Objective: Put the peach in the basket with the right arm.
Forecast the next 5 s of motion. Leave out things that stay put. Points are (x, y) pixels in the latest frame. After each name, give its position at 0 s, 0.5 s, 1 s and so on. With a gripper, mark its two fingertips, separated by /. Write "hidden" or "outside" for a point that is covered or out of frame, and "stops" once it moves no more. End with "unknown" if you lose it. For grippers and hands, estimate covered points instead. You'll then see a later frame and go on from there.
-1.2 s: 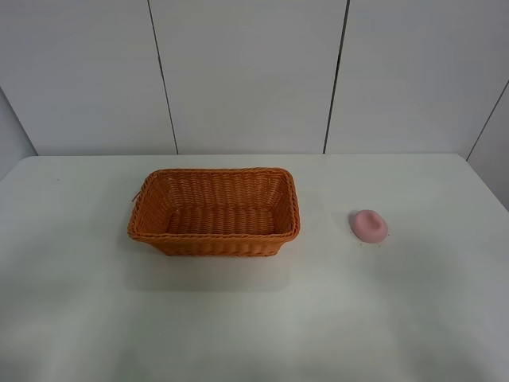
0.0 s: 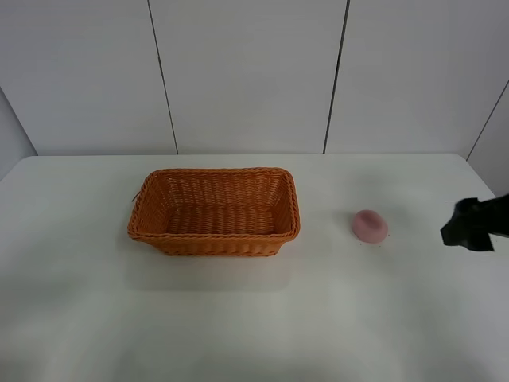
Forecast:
pink peach: (370, 226) (370, 226) (370, 226) (370, 226) (372, 220) (338, 204) (291, 185) (244, 167) (223, 185) (216, 204) (214, 211)
right gripper: (446, 241)/(482, 249) (382, 214)/(433, 209) (351, 218)/(398, 211) (347, 230)/(391, 224) (363, 225)/(387, 216) (332, 207)/(350, 197) (285, 188)/(303, 177) (238, 169)/(256, 157) (214, 190)/(234, 179) (208, 190)/(236, 178) (210, 153)/(251, 139)

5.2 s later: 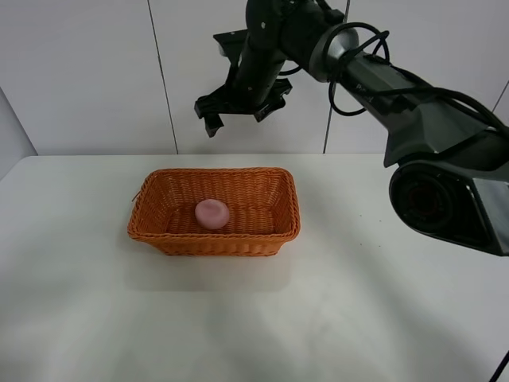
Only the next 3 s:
right gripper: (211, 136)/(258, 120) (293, 117)/(339, 110) (361, 107)/(407, 107) (384, 120)/(436, 119) outside outside outside

